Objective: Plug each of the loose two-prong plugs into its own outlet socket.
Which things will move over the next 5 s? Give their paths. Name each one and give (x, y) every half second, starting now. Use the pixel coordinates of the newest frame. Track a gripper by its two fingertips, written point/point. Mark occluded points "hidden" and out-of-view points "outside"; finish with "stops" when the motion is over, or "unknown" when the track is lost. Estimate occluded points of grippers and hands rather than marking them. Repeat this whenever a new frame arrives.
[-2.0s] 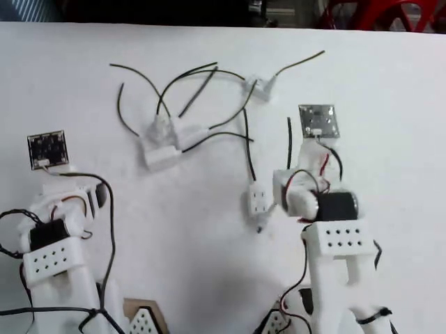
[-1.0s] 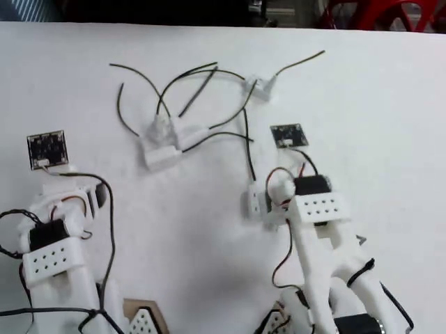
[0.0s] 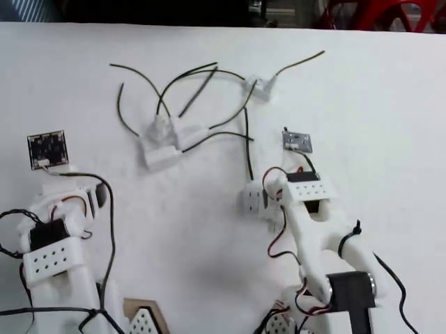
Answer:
white two-prong plug with black cord: (275, 216) (275, 218) (280, 219) (281, 222) (280, 225) (277, 229) (275, 230) (274, 230) (272, 230) (273, 235) (274, 239)
right gripper: (268, 214)/(296, 209) (269, 217)/(296, 212) (271, 215)/(297, 212) (272, 219)/(296, 217) (269, 224)/(291, 222) (268, 229)/(287, 228) (267, 229)/(285, 228) (265, 227)/(283, 226) (264, 225)/(282, 225) (266, 231)/(283, 232) (268, 237)/(283, 239)

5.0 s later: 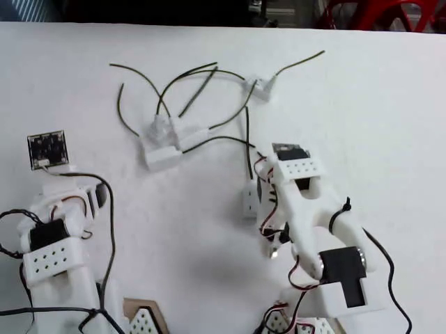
white two-prong plug with black cord: (274, 239) (281, 202) (238, 193) (209, 206) (192, 214) (189, 214) (190, 207) (219, 183) (266, 170) (297, 166) (302, 166)
white outlet socket with black cord: (253, 198) (254, 198) hidden hidden hidden hidden hidden hidden hidden (249, 194) (239, 184)
left gripper: (97, 184)/(104, 185) (97, 184)/(104, 185) (91, 154)/(130, 155) (129, 159)/(170, 169) (155, 166)/(196, 182) (165, 172)/(204, 193) (159, 170)/(199, 191) (144, 170)/(190, 189) (169, 174)/(213, 193) (197, 175)/(234, 196) (207, 171)/(233, 192)
right gripper: (268, 237)/(283, 239) (275, 199)/(289, 198) (231, 191)/(248, 189) (203, 203)/(217, 200) (187, 212)/(200, 207) (185, 217)/(198, 209) (187, 209)/(199, 203) (217, 182)/(228, 181) (263, 170)/(273, 169) (293, 166)/(303, 166) (297, 166)/(307, 166)

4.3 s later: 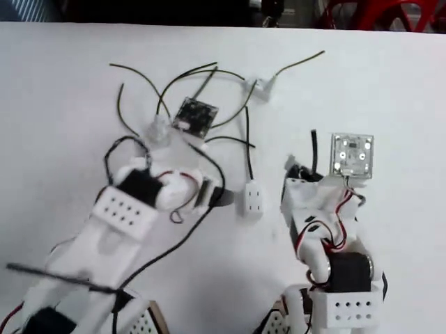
white two-prong plug with black cord: (295, 166) (300, 166) (304, 166) (298, 173) (285, 185) (273, 183) (250, 176) (234, 173) (232, 173) (229, 173) (226, 170)
white outlet socket with black cord: (254, 198) (243, 188) (233, 178) (228, 175) stops
left gripper: (194, 177)/(234, 198) (203, 172)/(234, 194) (212, 168)/(233, 190) (188, 164)/(210, 182) (140, 161)/(173, 171) (115, 179)/(151, 184) (113, 191)/(149, 196) stops
right gripper: (291, 166)/(301, 166) (296, 166)/(305, 166) (300, 166)/(310, 166) (293, 172)/(303, 172) (279, 182)/(290, 181) (267, 185)/(278, 179) (244, 180)/(254, 172) (229, 177)/(239, 168) (227, 177)/(236, 168) (224, 177)/(233, 168) (220, 174)/(230, 165)

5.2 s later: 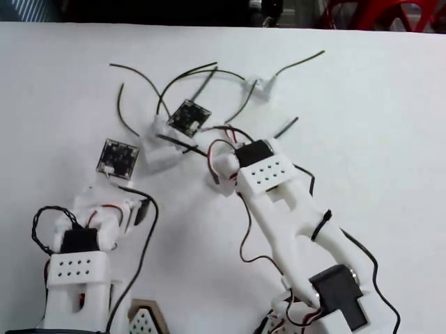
white two-prong plug with black cord: (224, 168) (223, 169) (197, 201) (197, 201) (197, 202) (193, 211) (190, 217) (191, 218) (194, 216) (201, 204) (208, 192)
left gripper: (115, 193)/(150, 200) (115, 193)/(150, 200) (115, 193)/(150, 200) (103, 193)/(138, 198) (102, 193)/(137, 198) (102, 193)/(137, 198) (102, 193)/(137, 198) (102, 193)/(137, 198) (101, 191)/(137, 195) (100, 178)/(137, 180) (98, 166)/(137, 166)
right gripper: (219, 173)/(229, 164) (216, 175)/(231, 161) (213, 180)/(235, 159) (191, 201)/(210, 177) (182, 212)/(199, 189) (184, 217)/(199, 198) (186, 222)/(198, 206) (187, 223)/(197, 210) (189, 222)/(198, 210) (196, 209)/(206, 199) (202, 196)/(213, 188)

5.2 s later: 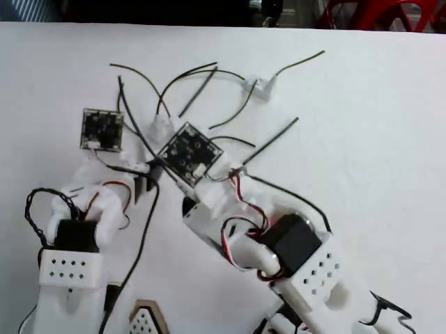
white two-prong plug with black cord: (194, 197) (203, 183) (219, 170) (224, 169) (224, 169) (221, 166) (224, 148) (233, 121) (240, 113) (242, 117) (241, 130)
white outlet socket with black cord: hidden hidden hidden (227, 175) (227, 175) (226, 175) (229, 160) (236, 135) (239, 125) (241, 123) (243, 124)
left gripper: (121, 156)/(162, 160) (137, 161)/(176, 171) (108, 159)/(147, 160) (100, 163)/(139, 161) (100, 164)/(139, 162) (100, 164)/(139, 162) (100, 164)/(139, 162) (100, 164)/(139, 162) (101, 164)/(139, 163) (110, 171)/(140, 170) (124, 183)/(141, 183)
right gripper: (186, 198)/(199, 191) (195, 190)/(206, 181) (211, 177)/(221, 169) (217, 174)/(228, 165) (218, 173)/(229, 164) (215, 171)/(227, 163) (218, 152)/(230, 145) (225, 124)/(242, 118) (230, 117)/(256, 108) (240, 136)/(265, 129) (255, 172)/(272, 169)

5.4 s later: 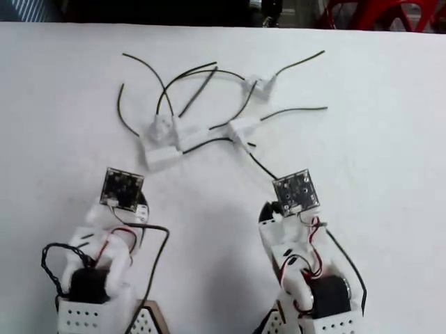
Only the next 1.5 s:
left gripper: (136, 192)/(142, 193) (139, 205)/(146, 206) (137, 214)/(143, 216) (132, 223)/(139, 225)
right gripper: (267, 202)/(277, 202) (265, 215)/(273, 213) (265, 223)/(273, 222) (266, 230)/(273, 230)

